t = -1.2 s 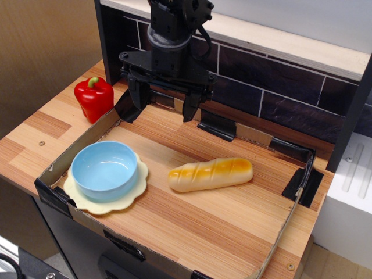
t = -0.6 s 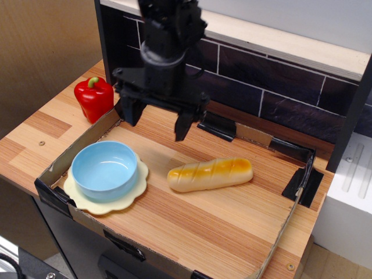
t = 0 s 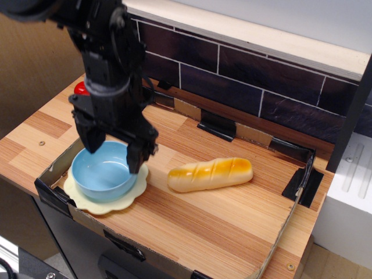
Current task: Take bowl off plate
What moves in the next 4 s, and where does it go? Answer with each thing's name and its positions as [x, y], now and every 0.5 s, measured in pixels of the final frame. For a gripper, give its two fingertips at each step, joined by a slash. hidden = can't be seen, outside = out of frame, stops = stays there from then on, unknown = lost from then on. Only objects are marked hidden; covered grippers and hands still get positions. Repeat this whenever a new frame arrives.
light blue bowl: [105, 171] [105, 171] [105, 171] [92, 167] [104, 171] [153, 192] [189, 216] [198, 225] [199, 227]
black robot gripper: [93, 152]/[134, 173] [94, 177]/[131, 199] [99, 188]/[131, 211] [105, 182]/[123, 195] [128, 186]/[138, 193] [178, 209]/[188, 216] [208, 227]/[227, 239] [207, 218]/[244, 237] [192, 196]/[245, 220]

